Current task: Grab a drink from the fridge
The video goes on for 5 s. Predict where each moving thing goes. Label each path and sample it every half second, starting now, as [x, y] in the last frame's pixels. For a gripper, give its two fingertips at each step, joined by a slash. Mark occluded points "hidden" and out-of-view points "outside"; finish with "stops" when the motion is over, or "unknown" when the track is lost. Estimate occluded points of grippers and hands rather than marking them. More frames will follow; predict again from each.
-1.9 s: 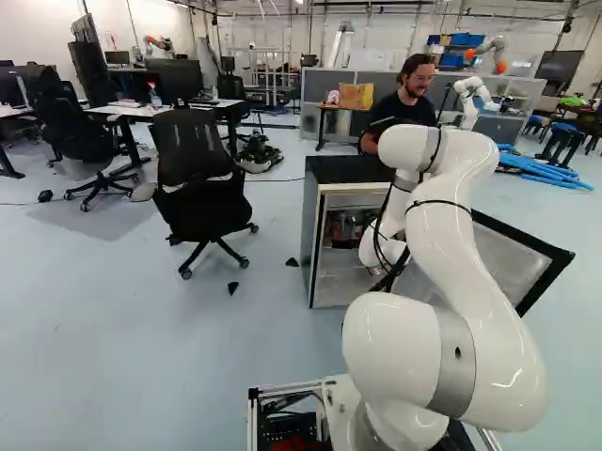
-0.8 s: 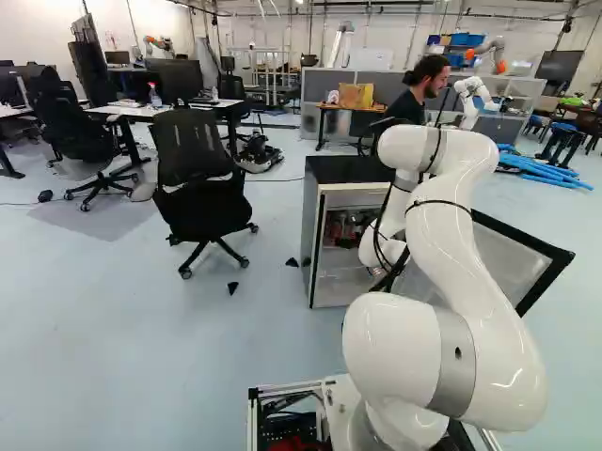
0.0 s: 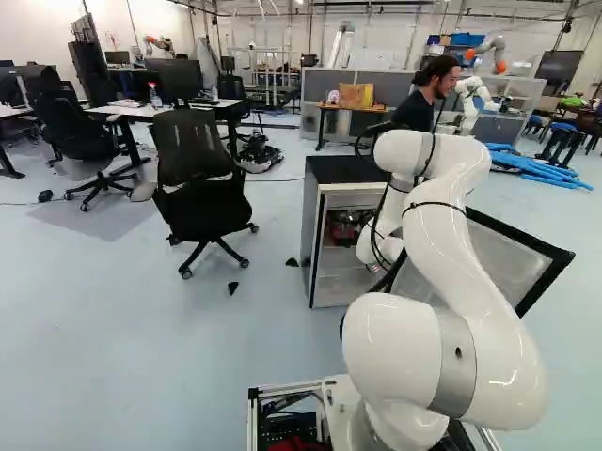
red soda can: [336, 228] [336, 228] [336, 228] [336, 228] [337, 228] [340, 229] [346, 231] [354, 233] [360, 235] [366, 236] [369, 231]
robot's right gripper: [331, 239]/[347, 234] [330, 235]/[345, 231] [328, 232]/[343, 227] [329, 231]/[340, 227] [331, 230]/[339, 227] [334, 229]/[342, 226] [338, 229]/[347, 227] [346, 230]/[356, 229] [355, 232]/[366, 231] [363, 233]/[375, 233] [365, 226]/[377, 226]

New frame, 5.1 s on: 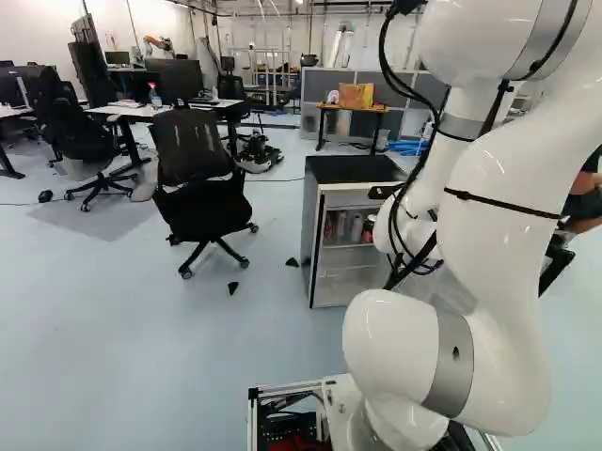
red soda can: [370, 229] [373, 224] [374, 220] [375, 218] [377, 214] [381, 205] [383, 195] [383, 184] [380, 176] [376, 171] [370, 171]
robot's right gripper: [365, 224]/[378, 224] [367, 219]/[380, 219] [368, 216]/[382, 215] [369, 213]/[383, 212] [371, 208]/[384, 206] [374, 200]/[387, 198] [375, 190]/[389, 189] [375, 179]/[388, 178] [375, 169]/[388, 168] [370, 165]/[383, 165] [365, 166]/[377, 166]

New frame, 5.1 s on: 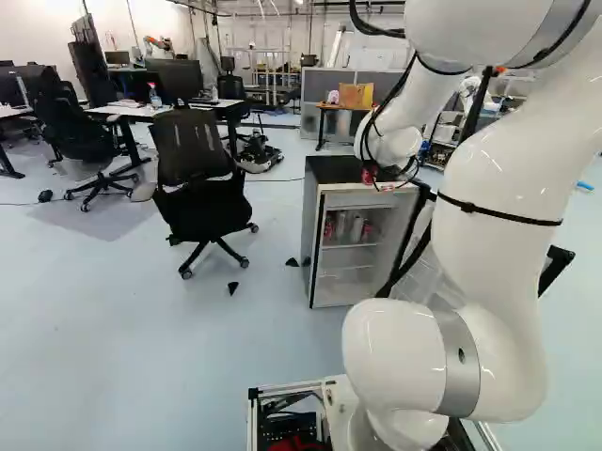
robot's right gripper: [364, 166]/[376, 166] [360, 164]/[372, 165] [351, 164]/[385, 165] [357, 168]/[392, 170] [370, 170]/[407, 174] [386, 171]/[425, 176] [401, 175]/[443, 182] [416, 179]/[461, 188] [431, 181]/[478, 194] [440, 190]/[487, 206] [452, 191]/[500, 208]

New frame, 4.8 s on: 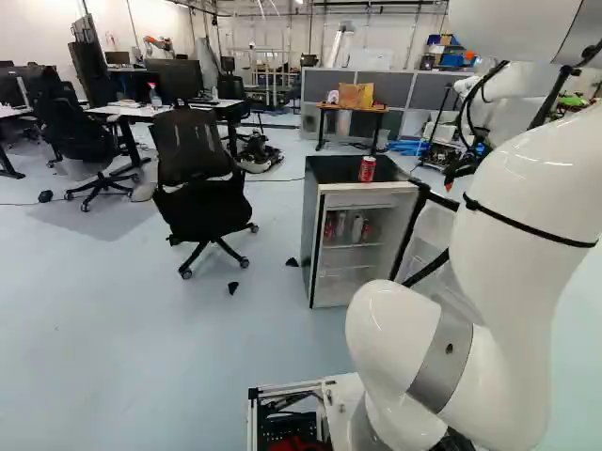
black mini fridge door with white lining: [466, 271] [466, 271] [466, 271] [466, 271] [466, 271] [466, 271] [466, 271] [466, 271] [466, 271] [461, 273] [454, 277]
robot's right gripper: [447, 191]/[495, 208] [458, 191]/[506, 208] [465, 189]/[512, 206] [470, 187]/[515, 203] [472, 191]/[514, 207] [476, 198]/[517, 214] [476, 202]/[517, 218] [475, 205]/[517, 222] [475, 211]/[518, 229] [473, 217]/[517, 237] [469, 222]/[513, 243]

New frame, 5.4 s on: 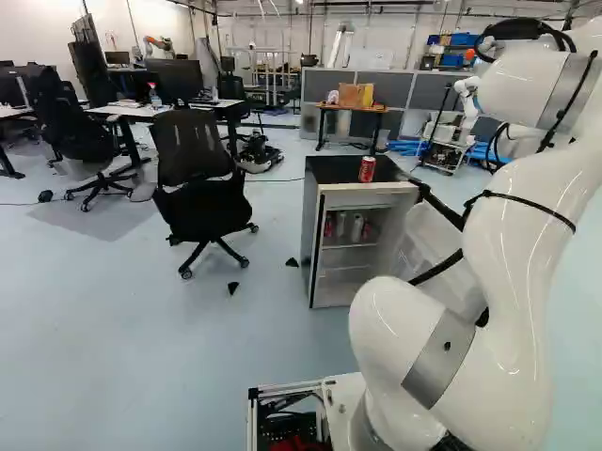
black mini fridge door with white lining: [448, 280] [434, 283] [419, 284] [404, 284] [394, 281] [385, 278] [378, 275] [375, 271] [372, 267] [370, 264] [369, 260]
robot's right gripper: [463, 226]/[509, 248] [454, 231]/[500, 254] [444, 236]/[491, 259] [433, 240]/[481, 264] [419, 243]/[467, 266] [404, 244]/[451, 265] [389, 245]/[436, 263] [374, 245]/[420, 260] [359, 245]/[403, 257] [351, 239]/[394, 248] [353, 229]/[393, 236]

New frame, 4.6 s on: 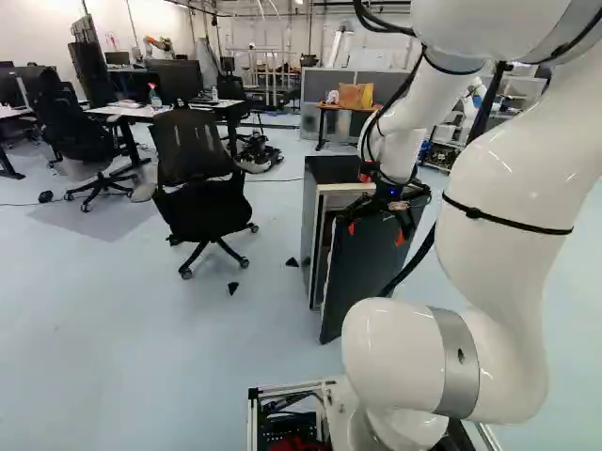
black mini fridge door with white lining: [370, 263] [368, 259] [367, 256] [367, 253] stops
robot's right gripper: [352, 237]/[394, 246] [353, 227]/[393, 234] [352, 219]/[390, 225] [352, 214]/[389, 218] [352, 209]/[388, 211] [353, 204]/[388, 205] [354, 206]/[390, 208] [355, 203]/[392, 203] [350, 189]/[387, 188] [348, 171]/[383, 169] [346, 173]/[381, 171]

